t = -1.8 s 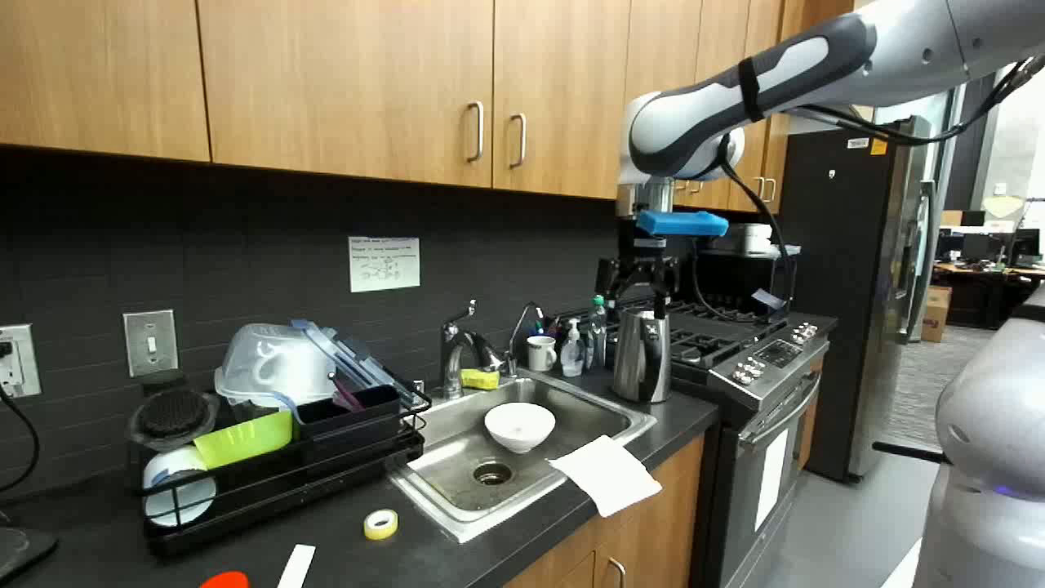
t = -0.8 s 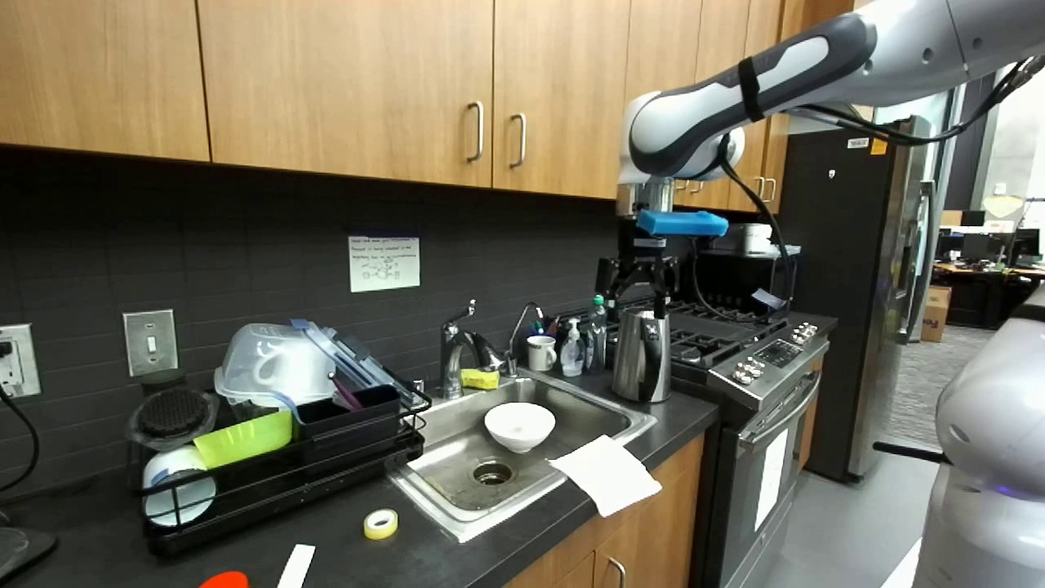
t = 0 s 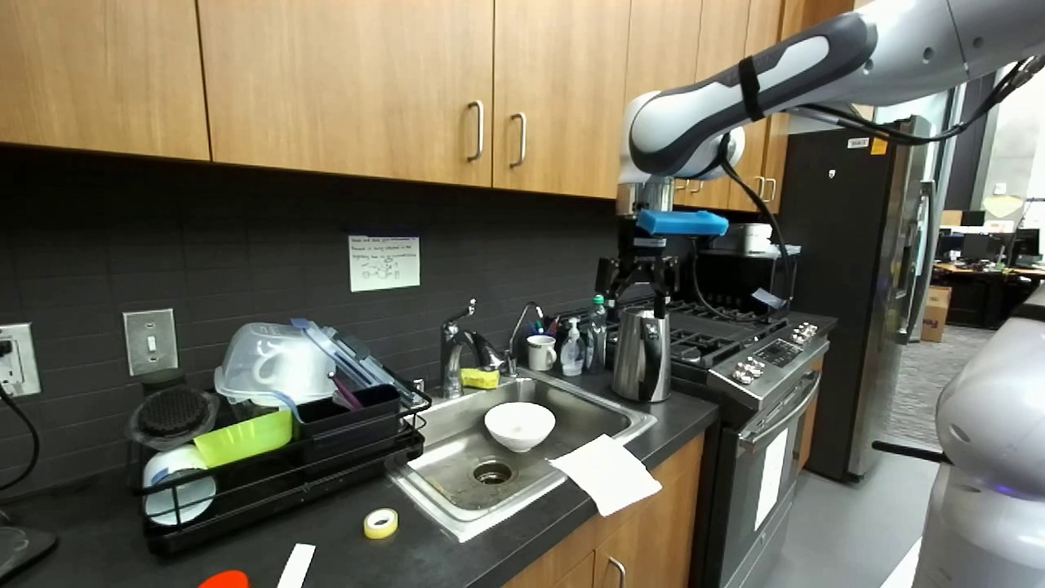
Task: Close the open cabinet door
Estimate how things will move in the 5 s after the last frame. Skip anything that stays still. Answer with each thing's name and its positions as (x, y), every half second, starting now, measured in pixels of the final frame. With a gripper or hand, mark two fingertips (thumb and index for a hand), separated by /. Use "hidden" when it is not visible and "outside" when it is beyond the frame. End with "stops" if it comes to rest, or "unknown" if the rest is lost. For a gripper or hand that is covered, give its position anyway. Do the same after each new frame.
wooden cabinet door: (560, 95) (560, 95) (561, 95) (568, 95) (593, 95) (617, 95) (621, 95) (617, 95) (618, 95) stops
human hand: outside (424, 173)/(442, 185) (502, 113)/(518, 130) (540, 113)/(550, 136) (576, 68)/(590, 98) (612, 23)/(631, 60) (610, 10)/(633, 47) (599, 23)/(624, 56) (602, 26)/(630, 60) (610, 24)/(641, 60) (619, 21)/(653, 60)

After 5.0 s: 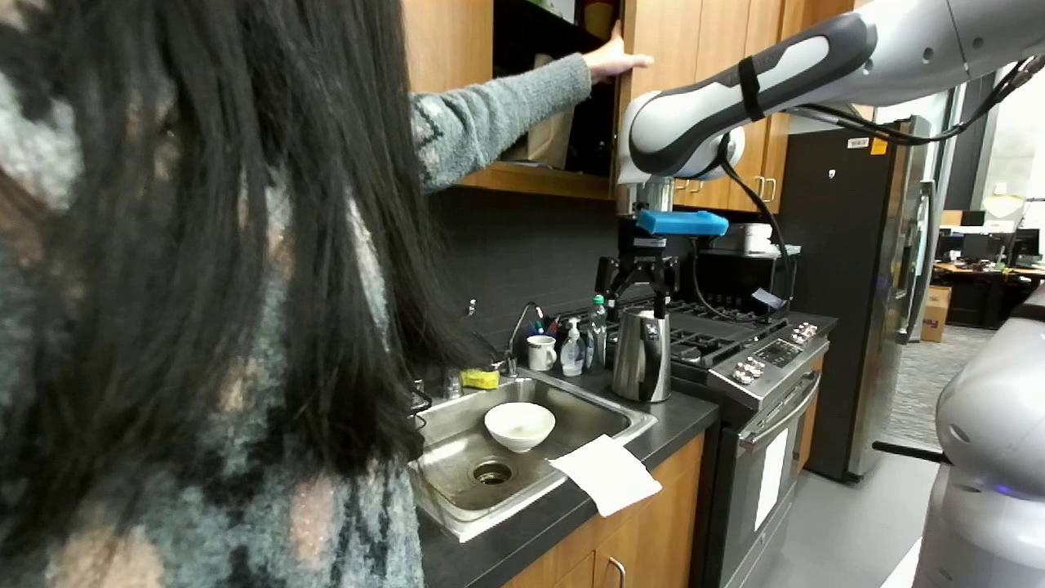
wooden cabinet door: (625, 95) (637, 95) (648, 95) (659, 95) (657, 95) (655, 95) (653, 95) (651, 95) (650, 95) (653, 95) (669, 95)
human hand: (619, 21)/(653, 60) (642, 20)/(675, 60) (666, 21)/(699, 59) (688, 22)/(723, 60) (680, 26)/(716, 58) (610, 11)/(631, 27) outside outside outside (656, 5)/(687, 4) (717, 29)/(735, 16)

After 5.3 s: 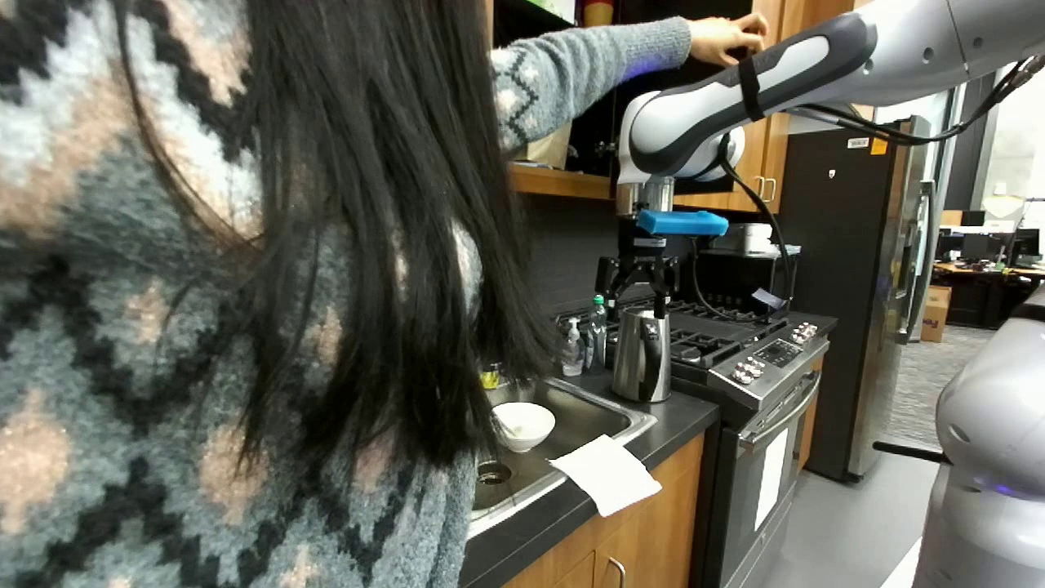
human hand: (758, 46)/(767, 25) (762, 47)/(774, 31) (767, 47)/(781, 37) (739, 49)/(747, 30) (727, 50)/(731, 28) (733, 44)/(737, 21) outside outside outside outside outside

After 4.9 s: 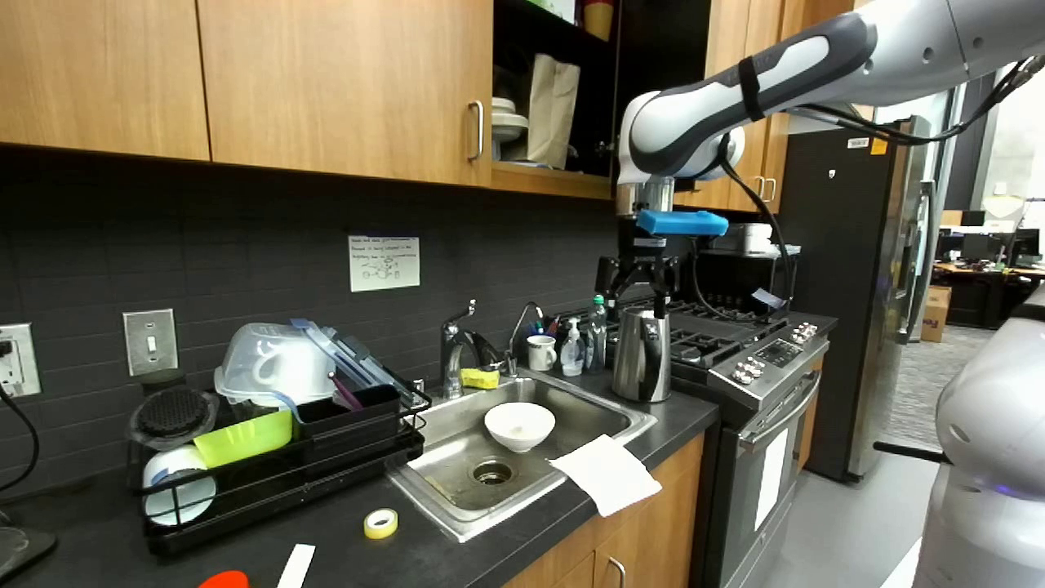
gripper: (657, 318)/(615, 321) (657, 318)/(615, 321) (657, 318)/(615, 321) (657, 318)/(616, 321) (659, 327)/(618, 333) (660, 351)/(620, 360) (681, 375)/(637, 389) (716, 387)/(666, 400) (726, 360)/(672, 365) (753, 335)/(695, 336) (790, 309)/(731, 308)

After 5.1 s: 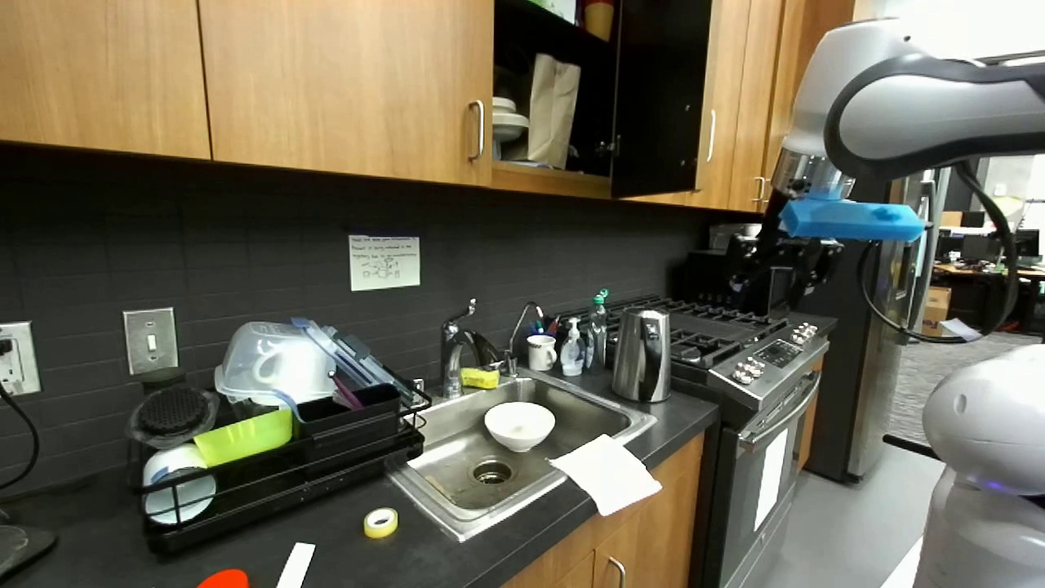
gripper: (788, 305)/(737, 303) (780, 295)/(754, 292) (800, 282)/(752, 275) (799, 271)/(751, 263) (786, 260)/(741, 253) (779, 231)/(735, 226) (784, 199)/(739, 196) (785, 173)/(741, 170) (782, 160)/(739, 156) (770, 158)/(731, 153) (751, 160)/(719, 153)

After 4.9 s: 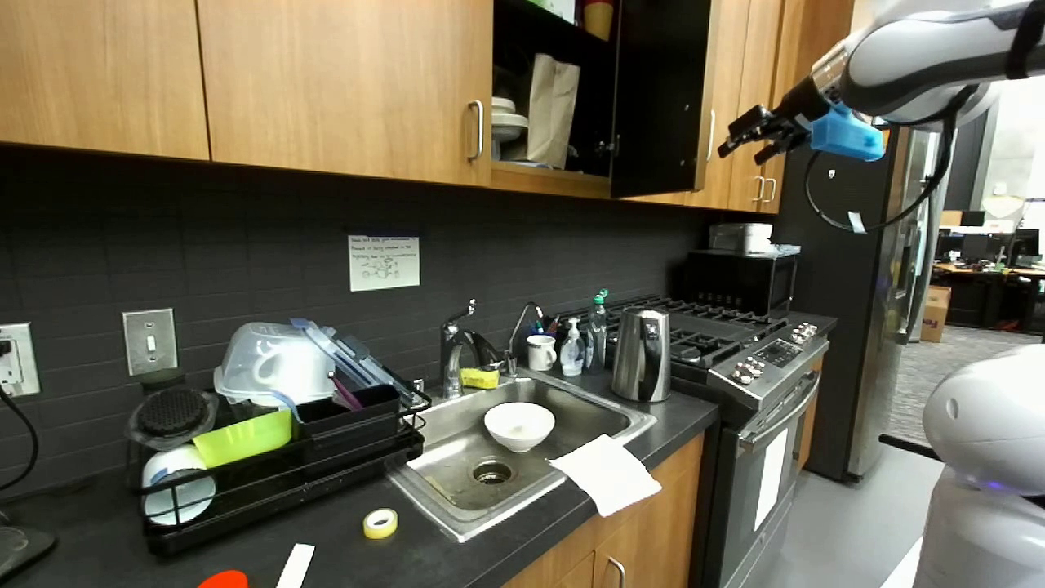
wooden cabinet door: (663, 95) (663, 95) (662, 95) (660, 95) (654, 95) (646, 95) (638, 95) (629, 95) (618, 95) (605, 95) (594, 95)
gripper: (755, 160)/(721, 154) (749, 158)/(719, 152) (743, 152)/(714, 146) (728, 150)/(701, 144) (719, 152)/(694, 146) (708, 150)/(685, 144) (685, 158)/(662, 151) (653, 158)/(640, 155) (620, 153)/(617, 152) (600, 153)/(597, 153) (582, 153)/(579, 152)

